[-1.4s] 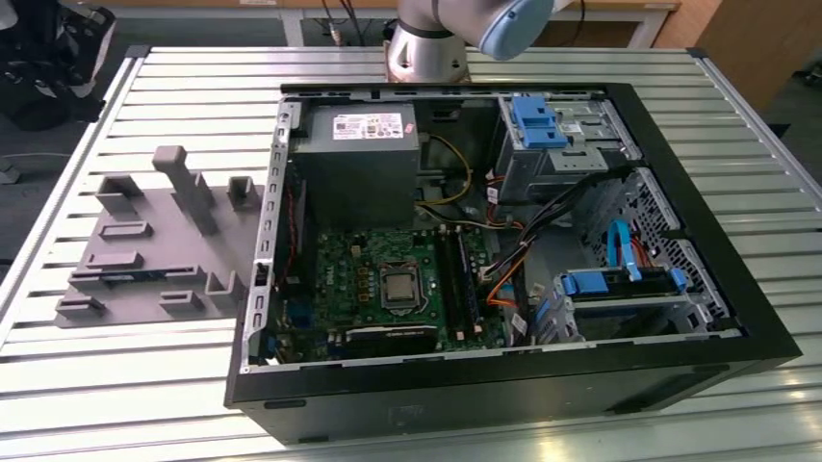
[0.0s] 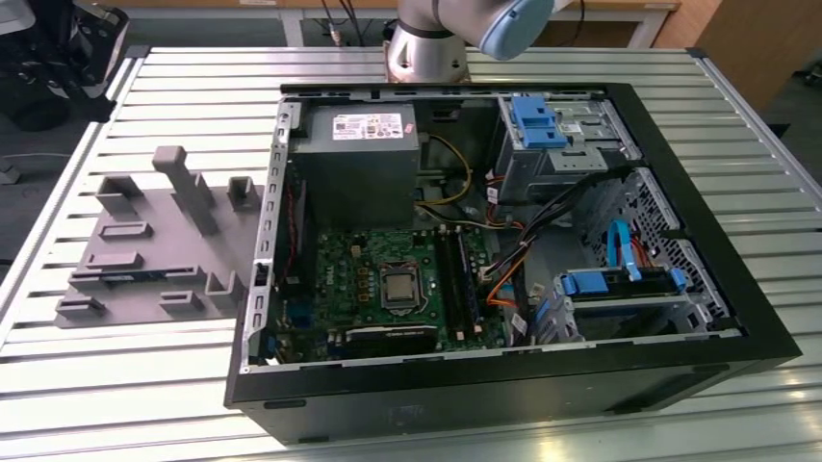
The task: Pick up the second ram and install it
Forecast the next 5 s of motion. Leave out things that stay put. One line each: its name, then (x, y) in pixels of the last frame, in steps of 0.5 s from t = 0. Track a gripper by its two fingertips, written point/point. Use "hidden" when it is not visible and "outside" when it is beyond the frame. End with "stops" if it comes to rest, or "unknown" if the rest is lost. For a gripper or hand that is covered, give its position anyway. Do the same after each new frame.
gripper: (111, 134)/(110, 134) (110, 134)/(109, 134) (110, 134)/(109, 134) (114, 134)/(106, 134) (114, 134)/(105, 134) (118, 134)/(101, 134) (122, 134)/(97, 133) (128, 133)/(90, 133) stops

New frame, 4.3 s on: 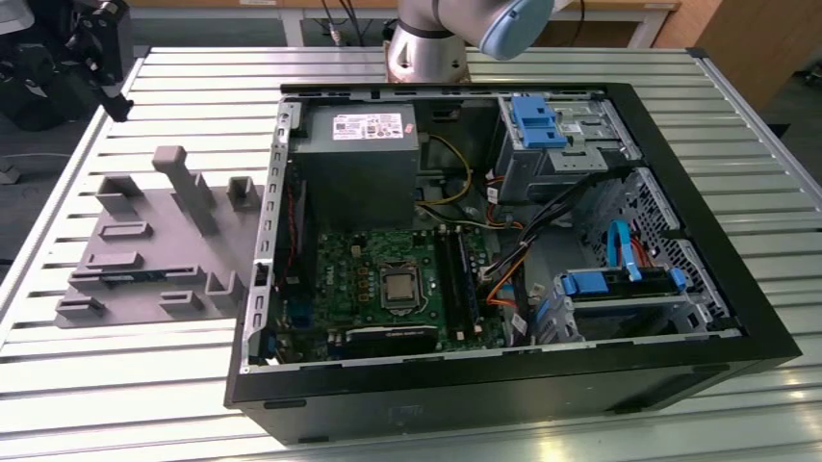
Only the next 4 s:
gripper: (129, 133)/(89, 133) (129, 133)/(89, 133) (128, 133)/(89, 133) (121, 134)/(97, 134) (114, 134)/(104, 134) stops

